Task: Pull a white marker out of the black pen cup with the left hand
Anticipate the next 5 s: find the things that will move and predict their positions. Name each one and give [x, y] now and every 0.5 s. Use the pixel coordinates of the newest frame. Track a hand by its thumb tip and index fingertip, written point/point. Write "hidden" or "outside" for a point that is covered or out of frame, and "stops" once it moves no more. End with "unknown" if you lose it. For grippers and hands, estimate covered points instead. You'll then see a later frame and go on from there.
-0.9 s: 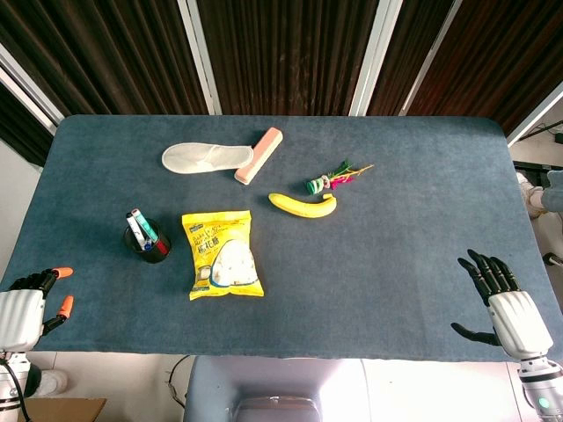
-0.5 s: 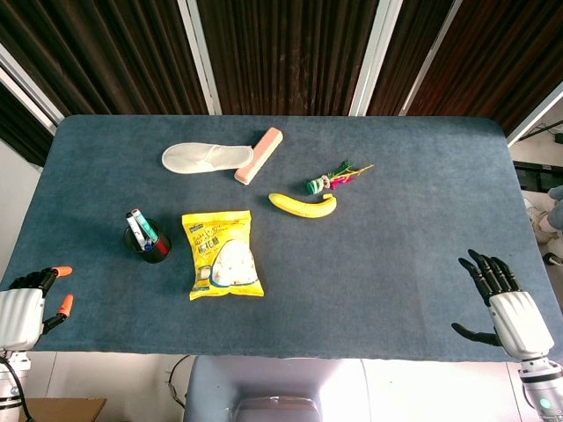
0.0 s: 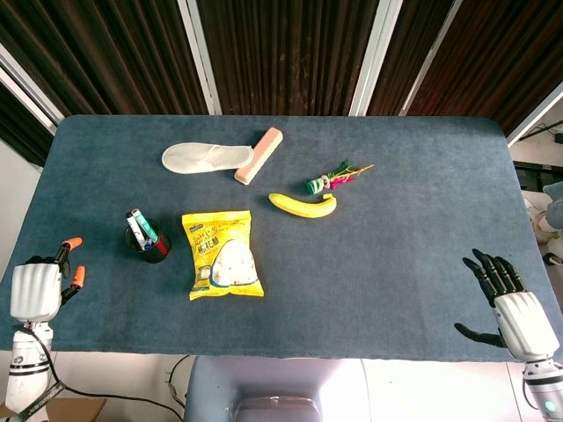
white marker with blue cap: [148, 244] [148, 244] [148, 244] [148, 243] [150, 243] [149, 242] [144, 240] [120, 248] [106, 263] [142, 272] [172, 267]
left robot hand: [81, 268]/[80, 240] [133, 262]/[135, 242] [143, 256]/[143, 238] [150, 252]/[151, 237] [153, 250]/[154, 239] [153, 249]/[153, 239] [147, 249]/[146, 239] [116, 264]/[115, 254] [99, 279]/[95, 269] [132, 287]/[130, 278] [164, 280]/[163, 270]

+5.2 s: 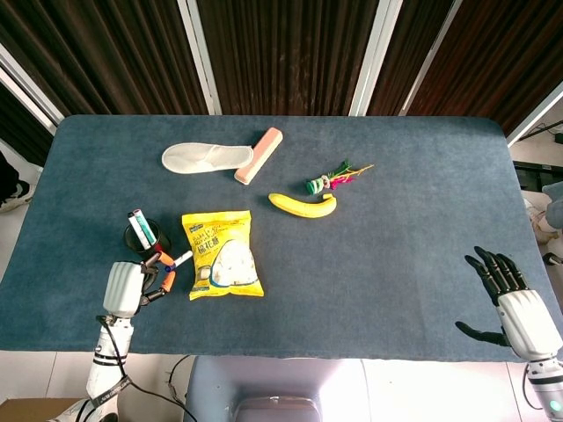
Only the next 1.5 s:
white marker with blue cap: [179, 261] [170, 263] [160, 272] [159, 273]
left robot hand: [172, 273]/[172, 263] [165, 276]/[164, 267] [154, 286]/[156, 265] [119, 284]/[121, 256]

